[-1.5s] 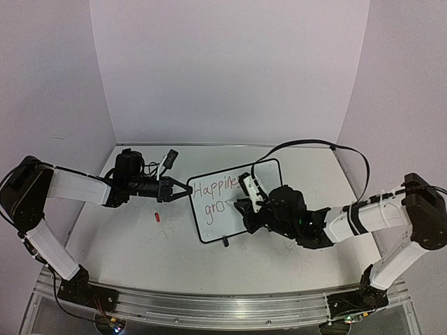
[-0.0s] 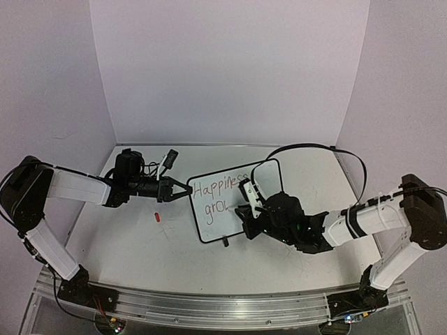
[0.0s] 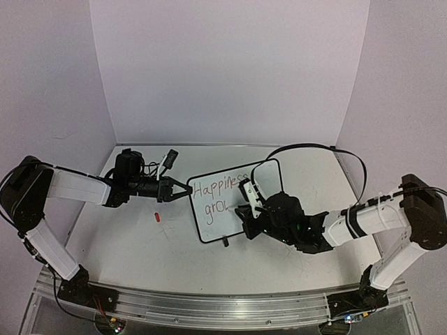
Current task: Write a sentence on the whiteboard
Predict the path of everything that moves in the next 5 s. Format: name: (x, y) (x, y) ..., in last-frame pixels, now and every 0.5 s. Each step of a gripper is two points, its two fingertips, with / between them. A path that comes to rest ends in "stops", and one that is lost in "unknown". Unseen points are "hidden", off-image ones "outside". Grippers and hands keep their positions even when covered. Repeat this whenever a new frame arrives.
white marker: (237, 210) (237, 209) (238, 208) (239, 210) (239, 207) (243, 202) (244, 202) (242, 200) (240, 201) (243, 205) (245, 208)
right gripper: (237, 208)/(235, 211) (237, 207)/(235, 210) (238, 206)/(236, 208) (239, 208)/(237, 211) (239, 205)/(237, 207) (243, 200)/(241, 203) (245, 200)/(243, 202) (242, 198)/(240, 201) (240, 199)/(238, 202) (243, 203)/(241, 206) (245, 206)/(242, 209)

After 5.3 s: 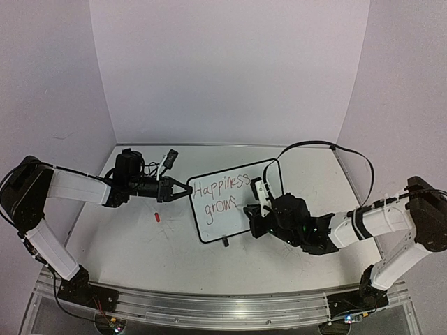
white marker: (245, 209) (252, 205) (255, 202) (251, 206) (250, 207) (253, 204) (252, 197) (251, 199) (251, 205) (252, 207) (252, 203)
right gripper: (245, 207)/(243, 210) (252, 204)/(251, 207) (255, 201)/(253, 204) (252, 204)/(250, 208) (251, 206)/(249, 209) (253, 202)/(251, 206) (252, 194)/(250, 197) (251, 197)/(249, 200) (251, 203)/(249, 205) (252, 205)/(249, 208) (252, 201)/(250, 204)

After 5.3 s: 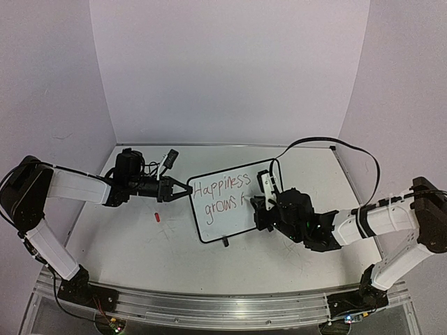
white marker: (252, 201) (253, 205) (254, 206) (255, 204) (256, 204) (258, 203) (258, 202) (256, 203) (257, 204) (260, 204) (267, 200)
right gripper: (252, 198)/(250, 201) (253, 202)/(251, 205) (254, 203)/(252, 206) (255, 201)/(253, 204) (256, 202)/(253, 204) (259, 200)/(257, 203) (259, 199)/(257, 202) (257, 200)/(255, 203) (257, 201)/(254, 204) (260, 201)/(258, 204) (267, 197)/(264, 200)

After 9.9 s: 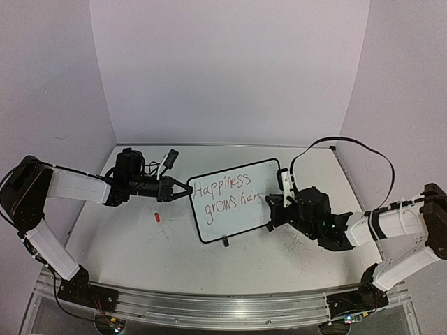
white marker: (267, 198) (267, 199) (268, 199) (270, 198) (271, 196) (270, 196) (269, 198) (268, 199) (270, 201) (273, 201) (277, 203)
right gripper: (267, 195)/(265, 199) (267, 196)/(265, 200) (268, 197)/(266, 200) (271, 195)/(269, 199) (271, 193)/(269, 197) (270, 194)/(268, 197) (269, 195)/(267, 198) (268, 197)/(266, 200) (270, 198)/(268, 202) (273, 199)/(271, 202) (277, 201)/(275, 204)

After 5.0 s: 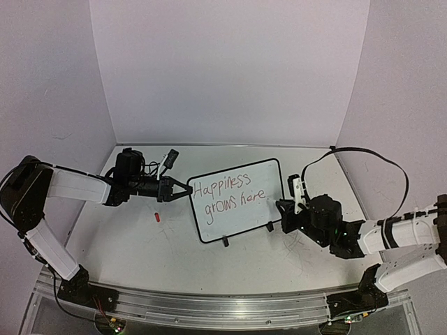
white marker: (277, 203) (276, 204) (277, 201) (276, 200) (280, 196) (294, 180) (286, 174) (287, 173) (287, 173) (277, 165) (250, 148)
red marker cap: (157, 217) (157, 217) (157, 217) (157, 217) (157, 217) (157, 217) (157, 217) hidden hidden hidden (202, 137)
left gripper: (192, 188)/(192, 192) (192, 188)/(192, 192) (192, 188)/(192, 192) (192, 188)/(192, 192) (191, 187)/(191, 191) (178, 172)/(178, 175) (159, 174)/(159, 177) (158, 189)/(157, 192) (157, 204)/(155, 206) (170, 193)/(168, 195) (202, 142)/(202, 147)
right gripper: (277, 201)/(275, 204) (276, 202)/(274, 205) (277, 199)/(275, 202) (276, 197)/(274, 201) (280, 193)/(278, 197) (294, 179)/(293, 182) (286, 173)/(284, 176) (286, 172)/(285, 176) (286, 171)/(285, 175) (276, 164)/(274, 168) (249, 146)/(248, 150)

